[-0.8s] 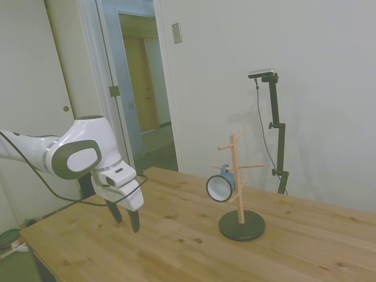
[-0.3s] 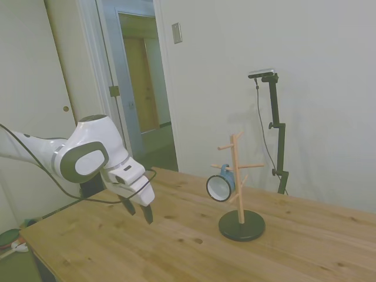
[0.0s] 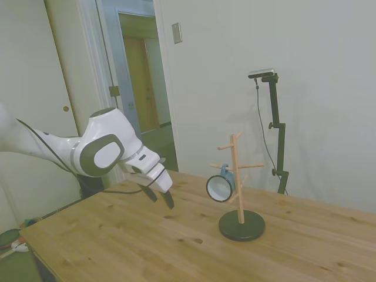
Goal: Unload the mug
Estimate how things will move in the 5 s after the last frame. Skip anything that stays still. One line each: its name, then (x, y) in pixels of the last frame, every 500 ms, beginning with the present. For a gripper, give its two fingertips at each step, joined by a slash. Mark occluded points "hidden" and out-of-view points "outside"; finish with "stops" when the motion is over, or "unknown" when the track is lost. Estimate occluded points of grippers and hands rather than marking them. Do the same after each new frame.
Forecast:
blue enamel mug: (223, 184) (223, 184) (223, 184) (223, 184) (222, 184) (222, 183) (221, 183) (219, 182) (217, 182) (214, 179) (210, 177)
gripper: (176, 202)/(160, 196) (189, 194)/(175, 189) (204, 191)/(190, 185) (218, 189)/(205, 183) (222, 187)/(208, 181) (221, 185)/(209, 180) (218, 184)/(211, 182) (213, 182)/(212, 182) (211, 181)/(211, 181) (208, 177)/(208, 177) (204, 176)/(204, 176)

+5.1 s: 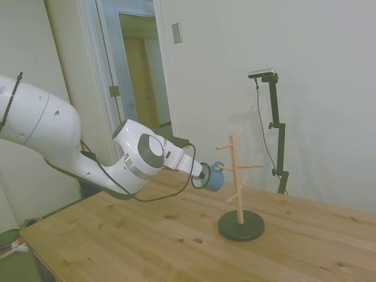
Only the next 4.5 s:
blue enamel mug: (209, 177) (201, 175) (180, 181) (159, 187) (138, 194) (133, 211) (139, 217) (141, 219) stops
gripper: (202, 175)/(202, 175) (195, 172)/(195, 172) (182, 172)/(182, 172) (149, 179)/(149, 179) (130, 194)/(130, 194) (125, 210)/(125, 210) (133, 217)/(133, 217) (134, 217)/(134, 217) (137, 213)/(131, 212) (134, 193)/(122, 192)

